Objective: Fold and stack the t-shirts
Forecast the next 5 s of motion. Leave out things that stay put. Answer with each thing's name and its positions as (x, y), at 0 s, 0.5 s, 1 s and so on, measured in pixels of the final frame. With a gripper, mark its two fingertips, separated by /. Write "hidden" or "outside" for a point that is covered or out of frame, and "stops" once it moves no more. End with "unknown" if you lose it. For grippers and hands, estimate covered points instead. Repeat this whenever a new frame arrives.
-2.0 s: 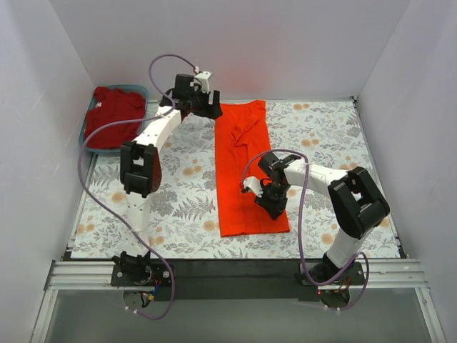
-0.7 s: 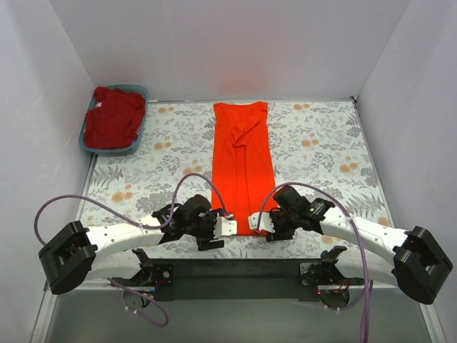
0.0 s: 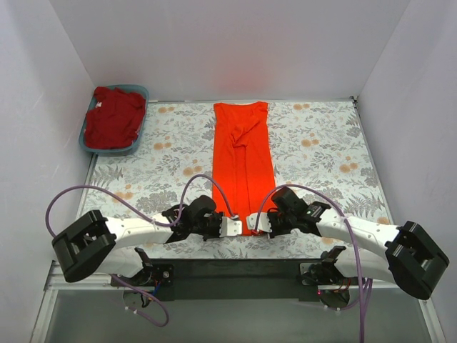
orange t-shirt: (243, 169) (242, 176) (241, 163) (241, 154) stops
robot's left gripper: (224, 237)/(224, 237) (225, 241)/(225, 241) (221, 204)/(221, 204) (222, 162)/(222, 162) (222, 156)/(222, 156) (221, 154)/(221, 154) (217, 140)/(222, 145) (211, 163)/(217, 170) (214, 188)/(219, 193) (212, 194)/(216, 200) (214, 192)/(218, 198)
robot's right gripper: (270, 227)/(270, 227) (271, 232)/(271, 232) (269, 202)/(269, 202) (266, 165)/(266, 165) (265, 157)/(265, 157) (263, 153)/(263, 153) (264, 149)/(263, 138) (271, 164)/(271, 152) (271, 191)/(271, 184) (272, 189)/(271, 181) (269, 194)/(269, 187)

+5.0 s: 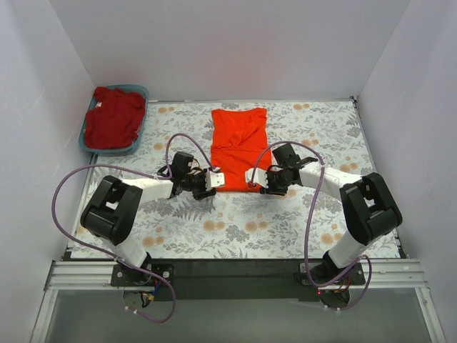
orange t-shirt: (241, 151) (241, 151) (241, 146) (239, 158) (237, 179) stops
robot's left gripper: (214, 192)/(217, 198) (217, 192)/(217, 193) (220, 175)/(220, 175) (214, 192)/(214, 192) (213, 163)/(213, 163) (215, 163)/(215, 163) (214, 184)/(214, 184) (216, 164)/(216, 164) (215, 161)/(216, 162) (212, 145)/(217, 144) (224, 163)/(227, 158)
robot's right gripper: (269, 194)/(269, 187) (268, 189)/(268, 189) (270, 171)/(270, 171) (273, 190)/(273, 190) (267, 170)/(267, 170) (264, 165)/(264, 165) (265, 181)/(265, 181) (262, 168)/(262, 168) (264, 162)/(265, 161) (261, 159)/(264, 156) (252, 170)/(254, 170)

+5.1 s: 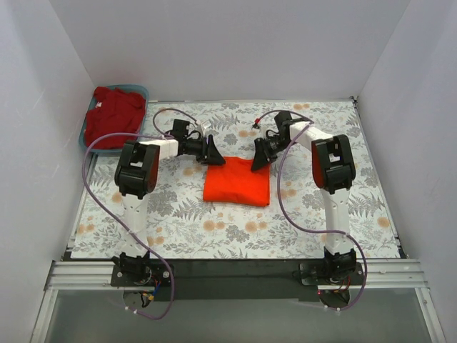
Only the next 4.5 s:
orange t-shirt: (237, 182) (240, 172) (239, 172) (239, 172) (228, 172) (184, 185) (142, 199) (122, 196) (118, 194) (118, 194)
robot's left gripper: (224, 162)/(227, 157) (221, 166)/(224, 158) (223, 187)/(226, 178) (215, 168)/(222, 155) (235, 174)/(255, 168) (165, 188)/(185, 181) (117, 218)/(139, 211) (104, 205)/(127, 201) (98, 161)/(121, 154) (166, 158)/(185, 148)
robot's right gripper: (252, 169)/(254, 168) (253, 163)/(257, 162) (250, 193)/(254, 196) (264, 186)/(269, 185) (289, 175)/(302, 172) (291, 173)/(305, 171) (292, 171)/(306, 168) (293, 172)/(307, 168) (293, 170)/(306, 167) (298, 170)/(314, 164)

